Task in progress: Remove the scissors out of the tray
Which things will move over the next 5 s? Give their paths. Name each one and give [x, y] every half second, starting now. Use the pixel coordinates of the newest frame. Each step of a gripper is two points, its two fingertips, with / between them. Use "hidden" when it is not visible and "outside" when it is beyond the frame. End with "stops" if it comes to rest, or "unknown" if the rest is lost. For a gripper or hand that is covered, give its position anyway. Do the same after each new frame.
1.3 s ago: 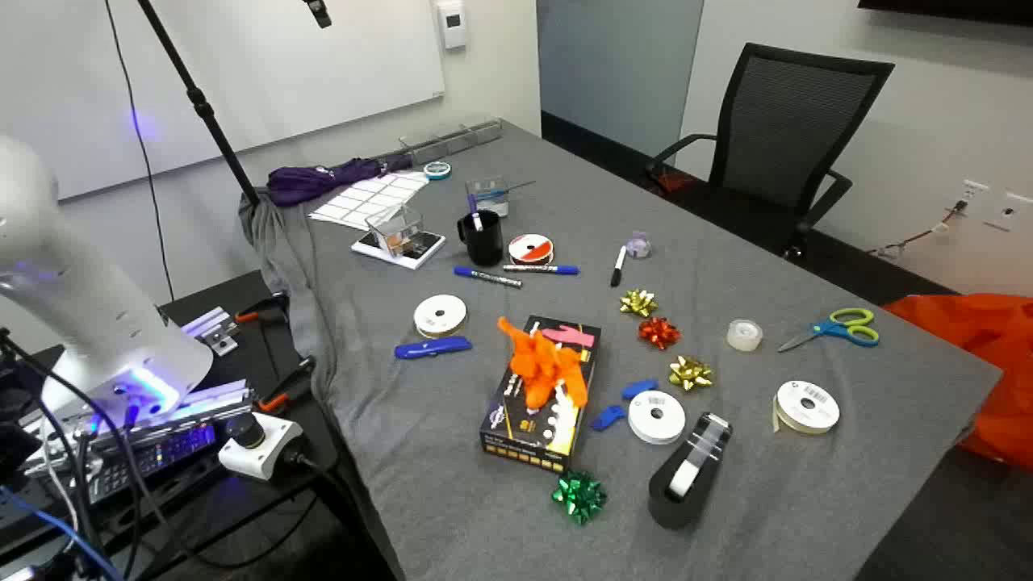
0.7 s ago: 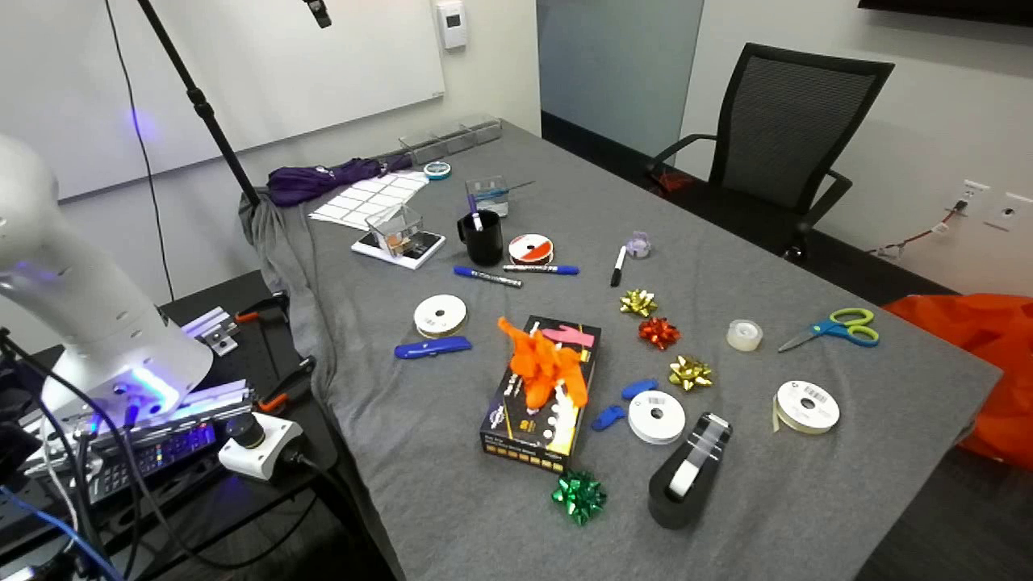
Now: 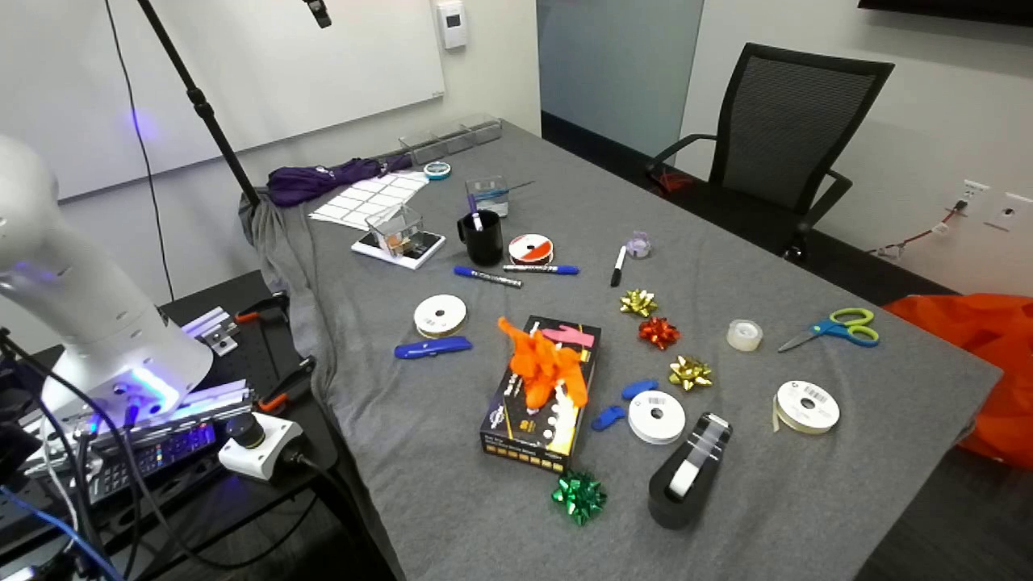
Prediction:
gripper: [325, 24]/[320, 12] [325, 24]/[320, 12] [325, 24]/[320, 12] [324, 32]/[329, 16] [355, 57]/[376, 38] [377, 80]/[401, 71] [410, 72]/[420, 64] [409, 72]/[420, 64] [437, 98]/[445, 84] [469, 134]/[478, 115] [480, 166]/[492, 150]

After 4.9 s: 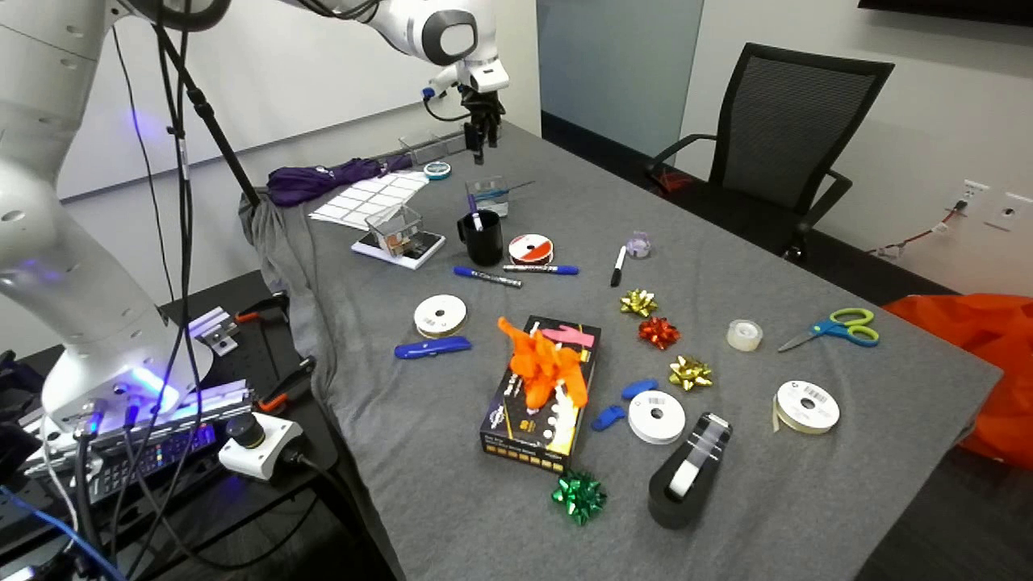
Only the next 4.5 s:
blue and green scissors: [499, 192] [499, 192] [499, 192] [499, 192] [499, 192] [496, 182] [490, 165] [468, 153] [444, 178] [445, 216]
gripper: [479, 163]/[491, 147] [490, 172]/[497, 165] [495, 186]/[508, 174] [503, 195]/[514, 184] [509, 194]/[514, 189] [510, 191]/[513, 188] [502, 167]/[504, 164] [483, 146]/[485, 143] [462, 179]/[464, 176] [447, 200]/[451, 189]

